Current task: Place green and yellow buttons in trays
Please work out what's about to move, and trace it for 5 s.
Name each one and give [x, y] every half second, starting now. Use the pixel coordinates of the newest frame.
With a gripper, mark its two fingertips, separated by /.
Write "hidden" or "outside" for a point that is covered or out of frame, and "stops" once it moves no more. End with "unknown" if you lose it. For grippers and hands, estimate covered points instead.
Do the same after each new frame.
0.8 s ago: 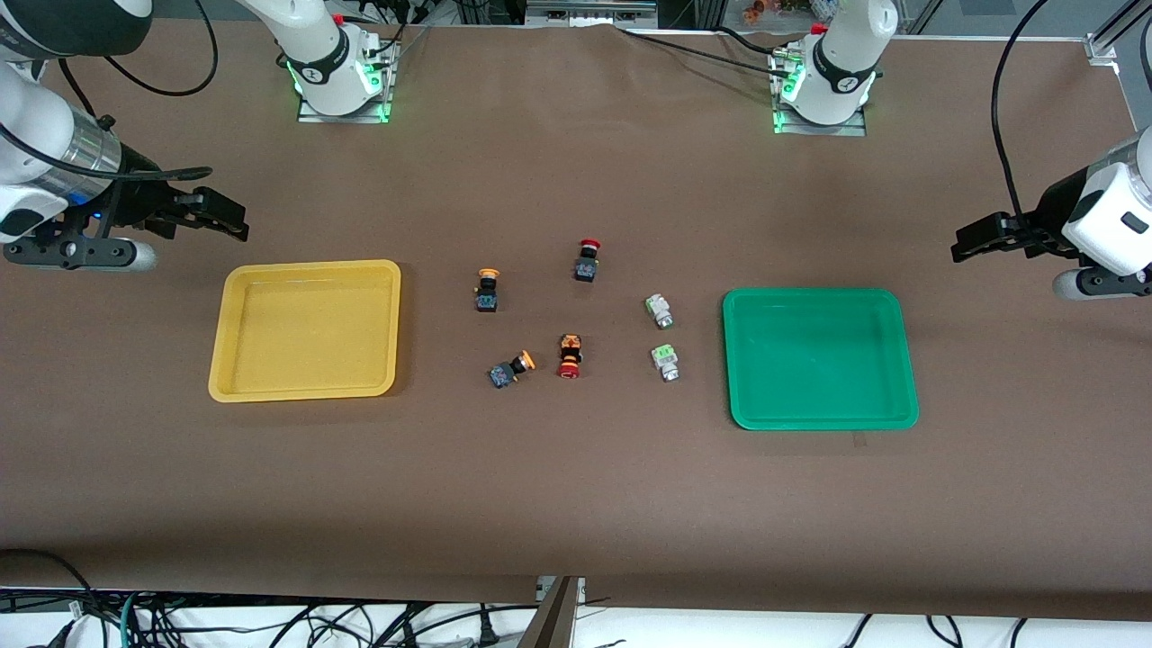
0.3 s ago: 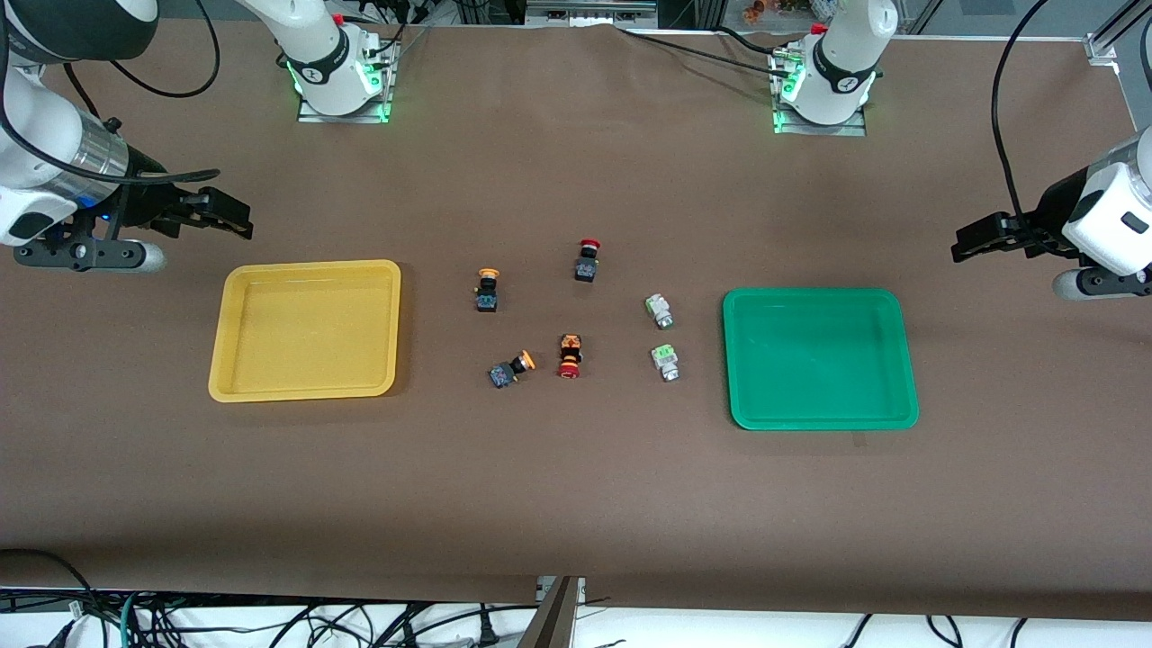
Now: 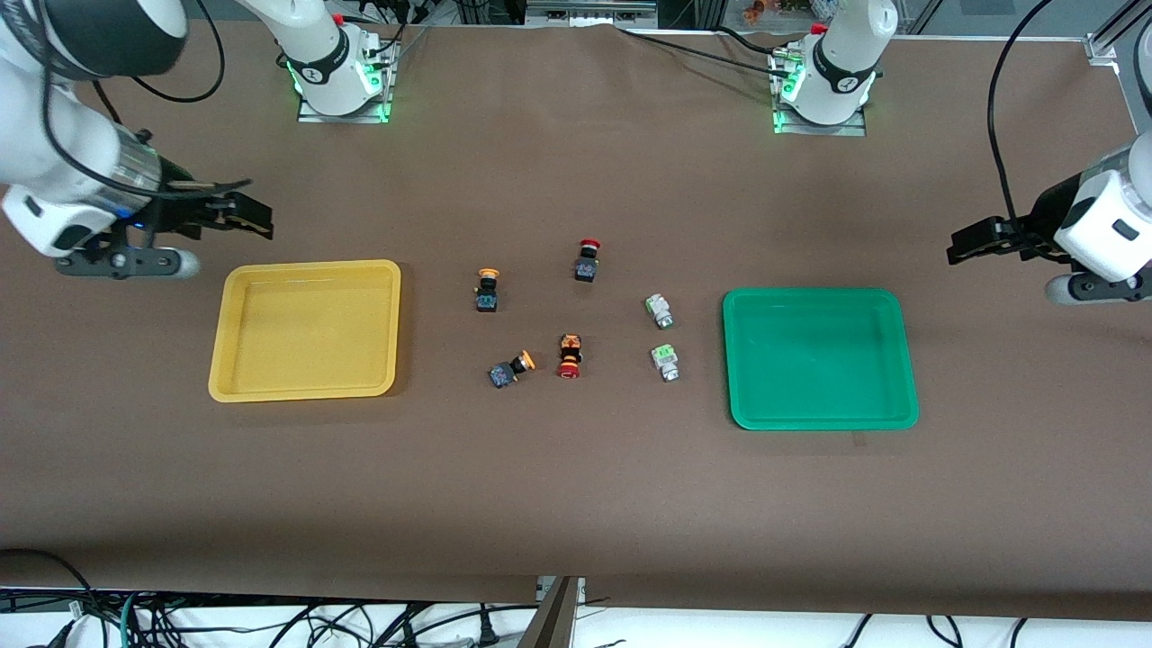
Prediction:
yellow push button: [486, 290] [486, 290] [486, 290] [486, 290] [486, 290] [385, 298] [308, 328] hidden [306, 329] stops
yellow push button: [511, 369] [511, 369] [511, 369] [511, 369] [511, 369] [511, 369] [511, 369] [511, 369] [511, 369] [491, 362] [472, 356]
green and white button: [659, 310] [659, 310] [659, 310] [659, 310] hidden hidden hidden hidden hidden hidden [853, 328]
robot's left gripper: [949, 257]/[1016, 253] [840, 312]/[897, 303] [703, 327]/[749, 309] [656, 325]/[696, 304] [647, 322]/[677, 305] [672, 327]/[687, 320] [800, 338]/[818, 338] [839, 333]/[866, 336] [720, 353]/[766, 341] [672, 380]/[712, 361] [651, 375]/[694, 358]
robot's right gripper: [206, 234]/[271, 234] [323, 265]/[378, 275] [434, 297]/[480, 308] [460, 296]/[502, 305] [471, 297]/[491, 301] [366, 313]/[388, 314] [295, 334]/[321, 335] [343, 337]/[388, 351] [475, 348]/[508, 378] [497, 362]/[523, 392] [497, 366]/[511, 380]

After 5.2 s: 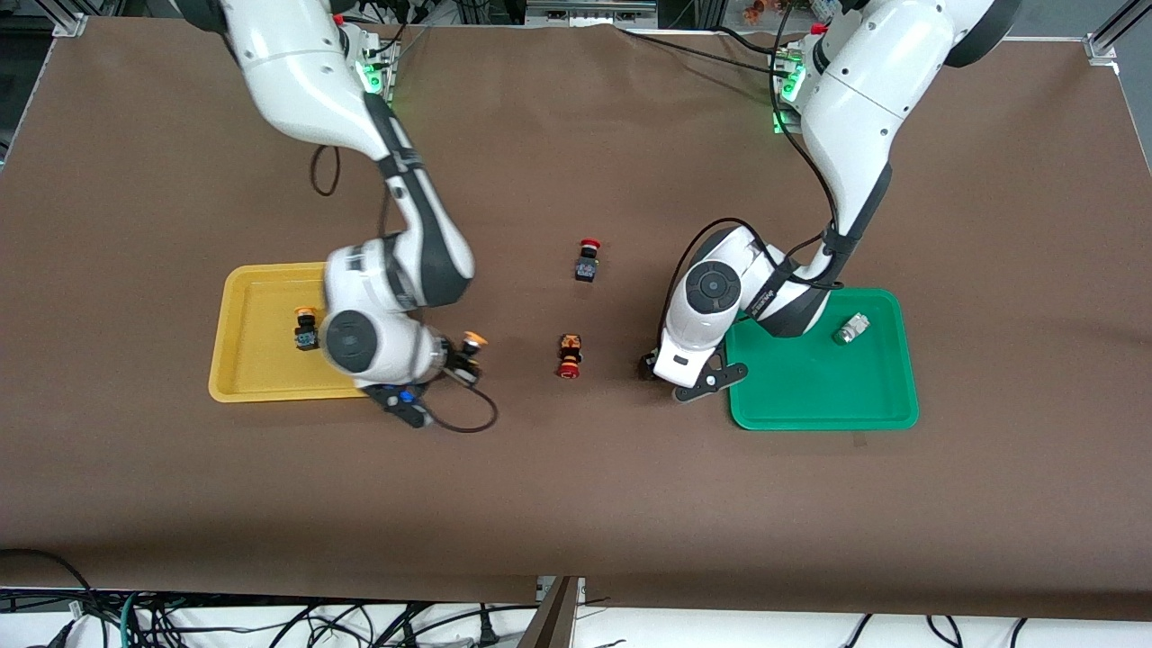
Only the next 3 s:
yellow push button: [463, 353] [340, 328] [355, 322] stops
robot's left gripper: [654, 375]/[694, 359] [668, 372]/[683, 366] [732, 371]/[749, 370] [787, 352]/[805, 356] [835, 340]/[893, 344] [957, 296]/[1022, 287] [975, 275]/[1042, 265]
robot's right gripper: [455, 357]/[472, 369] [325, 336]/[345, 339] [345, 328]/[364, 333] [345, 323]/[386, 333] [290, 256]/[346, 266] [174, 217]/[234, 221] [158, 215]/[223, 218]

